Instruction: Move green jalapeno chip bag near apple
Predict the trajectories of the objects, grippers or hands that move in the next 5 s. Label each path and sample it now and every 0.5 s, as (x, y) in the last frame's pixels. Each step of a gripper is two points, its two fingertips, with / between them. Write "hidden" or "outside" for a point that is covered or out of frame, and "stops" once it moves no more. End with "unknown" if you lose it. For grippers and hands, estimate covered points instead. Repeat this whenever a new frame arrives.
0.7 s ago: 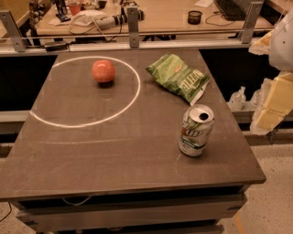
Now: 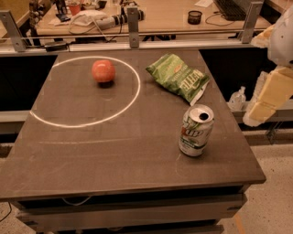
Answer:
green jalapeno chip bag: (179, 78) (179, 78) (179, 78) (179, 78) (179, 78) (179, 78) (179, 78) (178, 78) (173, 80) (170, 80) (168, 77)
robot gripper: (250, 122)/(253, 42) (244, 97)/(264, 28) (239, 73)/(275, 15) (222, 69)/(252, 26) (208, 71)/(233, 37) (202, 75)/(225, 43) (189, 87)/(209, 56) (178, 93)/(194, 65) (172, 90)/(184, 66) (167, 87)/(177, 67) (166, 83)/(175, 67)

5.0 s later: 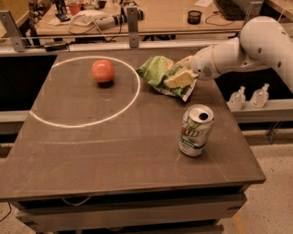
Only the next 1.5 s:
green jalapeno chip bag: (168, 77) (156, 76) (145, 75) (137, 74)
robot gripper: (166, 83)/(175, 67) (156, 81)/(165, 66) (145, 79)/(154, 64) (138, 78)/(147, 64)

